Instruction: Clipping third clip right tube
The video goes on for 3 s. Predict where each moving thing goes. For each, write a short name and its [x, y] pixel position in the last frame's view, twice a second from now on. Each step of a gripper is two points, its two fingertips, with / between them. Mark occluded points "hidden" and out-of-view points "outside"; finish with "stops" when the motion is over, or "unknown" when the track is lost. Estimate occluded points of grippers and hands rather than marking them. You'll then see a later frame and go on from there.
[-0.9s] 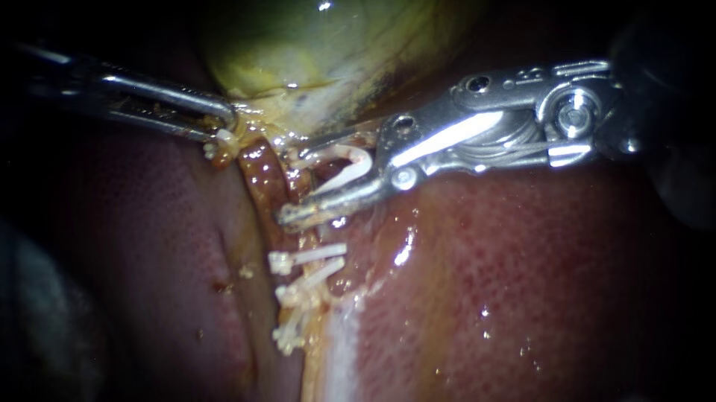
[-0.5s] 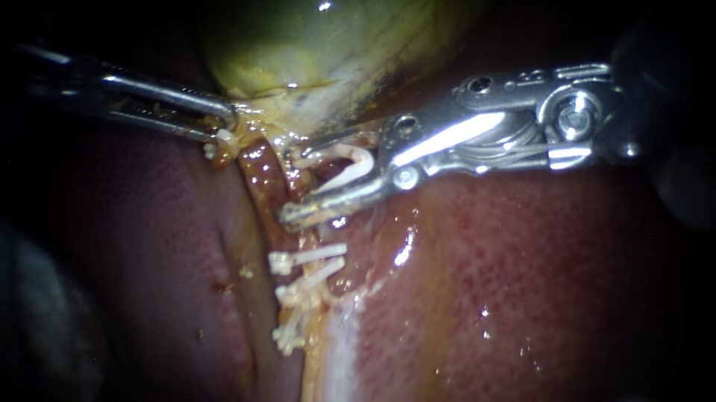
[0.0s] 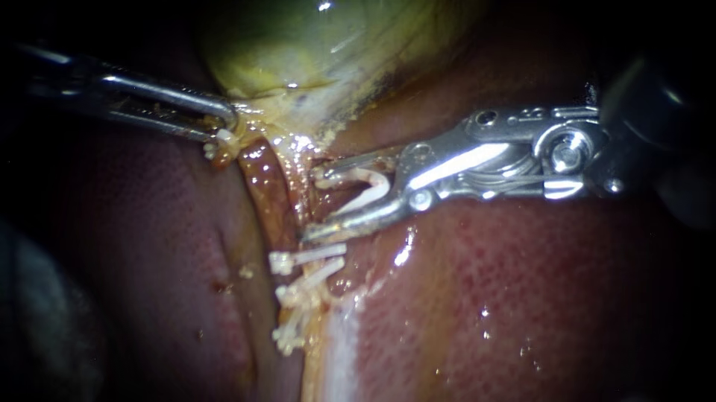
white surgical clip: [351, 193] [326, 194] [304, 194] [295, 164] [289, 146] [284, 144] [281, 143]
thin tissue tube: [311, 260] [310, 260] [310, 259] [308, 245] [307, 234] stops
right gripper: [314, 174]/[302, 236] [291, 178]/[277, 233] [268, 179]/[253, 227] [252, 152]/[240, 195] [243, 136]/[231, 172] [238, 138]/[229, 162] [235, 140]/[229, 154]

